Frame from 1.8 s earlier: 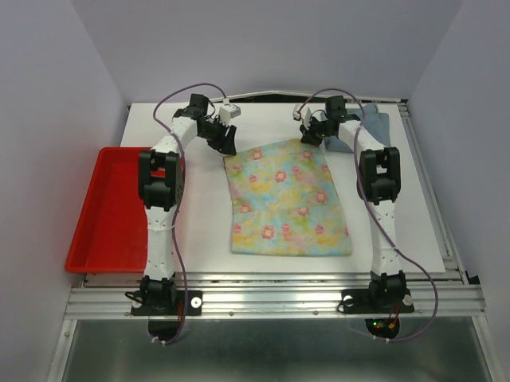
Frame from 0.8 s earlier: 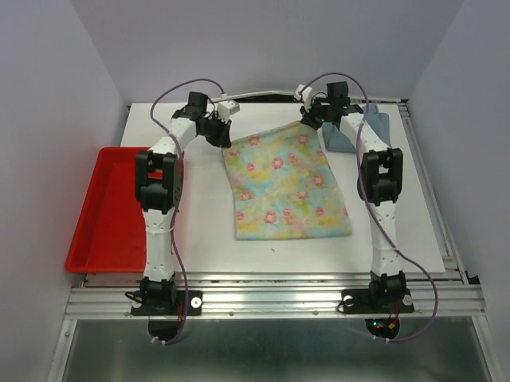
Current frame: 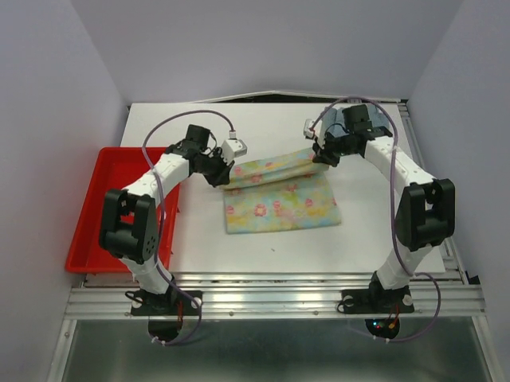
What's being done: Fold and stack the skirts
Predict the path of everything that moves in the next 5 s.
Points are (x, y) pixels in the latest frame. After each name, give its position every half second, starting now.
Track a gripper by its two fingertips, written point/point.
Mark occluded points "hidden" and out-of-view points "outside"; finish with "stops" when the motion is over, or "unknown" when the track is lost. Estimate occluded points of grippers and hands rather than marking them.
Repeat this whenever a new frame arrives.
pastel floral skirt: (280, 195) (280, 196) (282, 197) (283, 202) stops
robot's left gripper: (228, 181)/(228, 181) (234, 194)/(234, 194) (231, 178)/(231, 178) (237, 214)/(237, 214) (232, 209)/(238, 222) (239, 203)/(243, 214) (244, 215)/(246, 223) (244, 220)/(244, 220) (243, 215)/(243, 215) (242, 222)/(245, 233) (253, 218)/(255, 221)
robot's right gripper: (315, 160)/(315, 160) (316, 177)/(316, 177) (322, 163)/(322, 163) (326, 201)/(326, 201) (328, 208)/(329, 201) (322, 193)/(325, 184) (325, 212)/(329, 203) (326, 215)/(327, 213) (328, 210)/(328, 210) (322, 208)/(326, 195) (295, 205)/(301, 201)

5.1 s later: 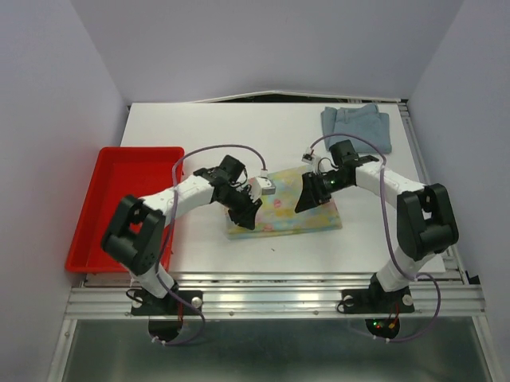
pastel floral skirt: (284, 205) (284, 202) (284, 201) (284, 201) (284, 201) (278, 199) (271, 196) (267, 194) (273, 193) (279, 197) (280, 199)
robot's left gripper: (253, 226)/(254, 228) (245, 233)/(248, 236) (224, 196)/(242, 204) (219, 212)/(234, 211) (237, 209)/(239, 208) (226, 202)/(226, 202) (222, 192)/(222, 192) (225, 183)/(225, 183) (252, 182)/(252, 182) (279, 184)/(279, 184) (288, 196)/(288, 196)
robot's right gripper: (294, 211)/(300, 209) (295, 217)/(302, 218) (299, 188)/(308, 184) (313, 203)/(321, 199) (314, 202)/(321, 198) (307, 201)/(320, 196) (311, 190)/(325, 190) (311, 194)/(311, 194) (308, 197)/(308, 197) stops

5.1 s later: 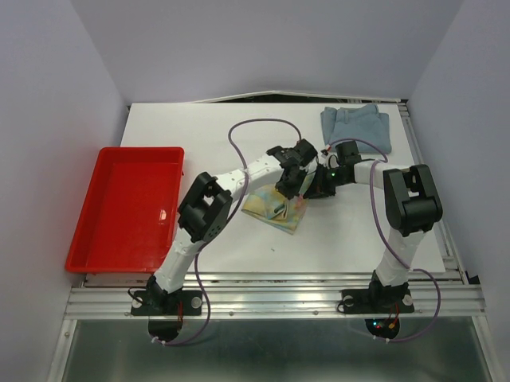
pastel floral skirt: (280, 199) (281, 200) (281, 199) (280, 199) (281, 199) (283, 198) (283, 198) (287, 188) (289, 177) stops
robot's left gripper: (290, 198)/(290, 198) (295, 203)/(295, 203) (300, 202)/(301, 203) (290, 195)/(302, 201) (276, 174)/(277, 174) (282, 204)/(282, 204) (283, 199)/(285, 198) (266, 171)/(270, 172) (242, 134)/(249, 137) (257, 144)/(262, 145) (255, 159)/(257, 159)
robot's right gripper: (305, 197)/(305, 197) (305, 198)/(305, 198) (305, 198)/(305, 198) (305, 198)/(305, 198) (306, 197)/(306, 197) (308, 187)/(317, 188) (304, 166)/(309, 167) (296, 184)/(301, 184) (270, 150)/(282, 143) (282, 159)/(291, 156) (300, 179)/(312, 180)

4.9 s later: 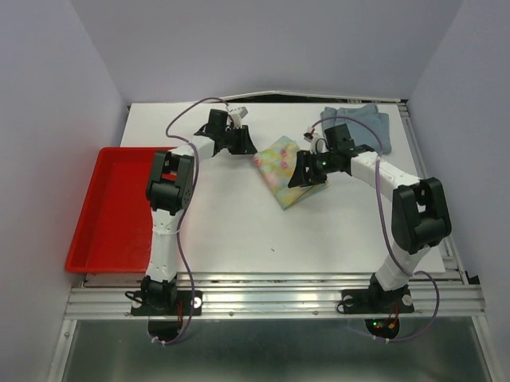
pastel floral skirt: (289, 173) (290, 177) (291, 182) (292, 183) (292, 183) (292, 183) (295, 179) (297, 164) (302, 147) (308, 131) (320, 124)
robot's left gripper: (254, 152)/(258, 152) (254, 183)/(256, 183) (235, 158)/(244, 161) (265, 156)/(273, 163) (262, 166)/(270, 171) (263, 167)/(270, 172) (262, 166)/(270, 171) (250, 166)/(258, 170) (241, 161)/(249, 164) (241, 164)/(248, 167) (240, 165)/(248, 168)
robot's right gripper: (289, 186)/(299, 185) (327, 182)/(343, 190) (323, 186)/(335, 193) (319, 179)/(328, 186) (315, 180)/(327, 191) (315, 184)/(322, 192) (322, 183)/(322, 183) (320, 154)/(320, 154) (324, 134)/(324, 134) (331, 115)/(331, 115) (342, 108)/(342, 108)

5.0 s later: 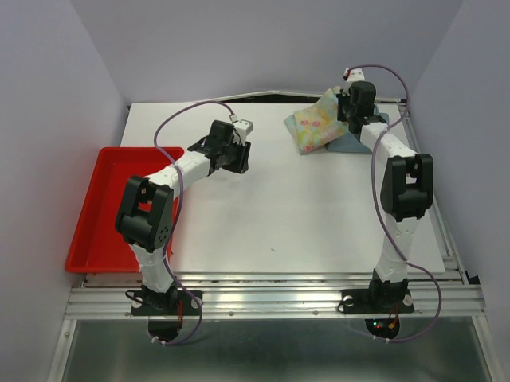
pastel floral skirt: (320, 123) (335, 110) (347, 112) (353, 116) (354, 120) stops
robot's left gripper: (240, 165)/(248, 168) (240, 165)/(248, 168) (240, 166)/(248, 169) (241, 167)/(248, 169) (242, 167)/(250, 170) (242, 169)/(250, 172) (235, 165)/(254, 172) (211, 127)/(235, 135) (211, 133)/(235, 140) (215, 140)/(238, 147) (215, 146)/(237, 152)
robot's right gripper: (344, 108)/(344, 108) (357, 94)/(357, 94) (369, 100)/(369, 100) (380, 109)/(380, 109) (383, 120)/(383, 120) (386, 120)/(386, 120) (383, 115)/(406, 111) (385, 85)/(410, 83) (368, 107)/(373, 108) (370, 102)/(375, 103) (369, 110)/(374, 111)

